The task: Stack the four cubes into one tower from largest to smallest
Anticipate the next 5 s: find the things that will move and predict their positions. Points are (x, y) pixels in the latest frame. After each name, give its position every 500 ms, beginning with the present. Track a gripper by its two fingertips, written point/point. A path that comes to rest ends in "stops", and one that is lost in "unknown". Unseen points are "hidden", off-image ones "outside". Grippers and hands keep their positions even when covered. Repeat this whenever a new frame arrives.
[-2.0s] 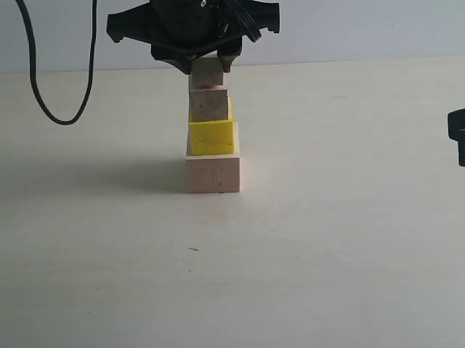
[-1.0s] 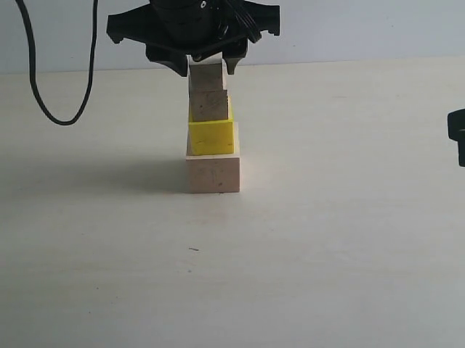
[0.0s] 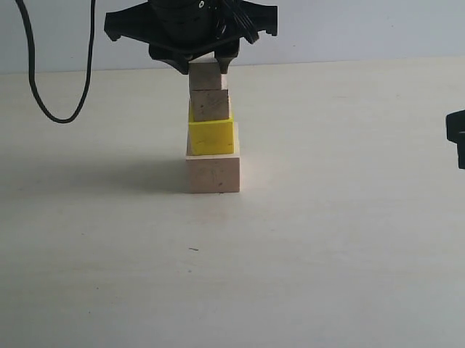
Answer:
robot's left gripper: (188, 66)/(226, 65) (188, 66)/(226, 66) (182, 68)/(235, 67) (179, 35)/(197, 34) (144, 24)/(145, 24) (61, 31)/(62, 32) outside outside outside stops
robot's right gripper: (451, 129)/(452, 129) (451, 129)/(452, 129) (451, 129)/(452, 129) (451, 129)/(452, 129) (417, 143)/(417, 142) (283, 122)/(284, 122) (201, 103)/(201, 103) (198, 109)/(198, 109) (210, 99)/(211, 99) (209, 95)/(210, 95) (209, 86)/(209, 86)

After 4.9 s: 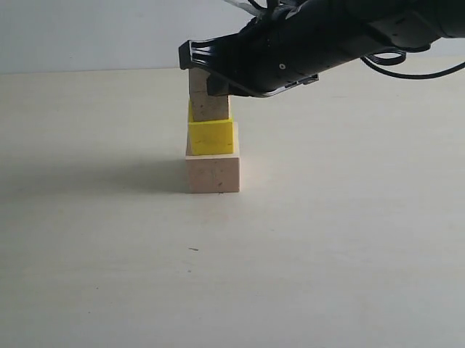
robot's right gripper: (208, 89)/(209, 89) (208, 85)/(209, 85) (205, 88)/(206, 88) (199, 91)/(200, 91) (200, 88)/(200, 88) (198, 93)/(198, 93) (218, 101)/(218, 101) (243, 82)/(243, 82) (235, 78)/(235, 78) stops

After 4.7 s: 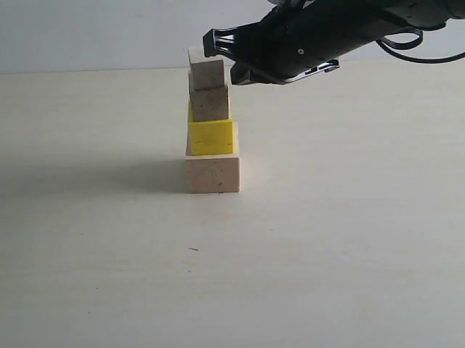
robot's left gripper: outside outside outside outside outside outside (0, 74)/(1, 74) outside outside outside outside
robot's right gripper: (232, 79)/(232, 79) (231, 76)/(231, 76) (226, 72)/(226, 72) (224, 73)/(224, 73) (264, 40)/(264, 40) outside outside outside stops

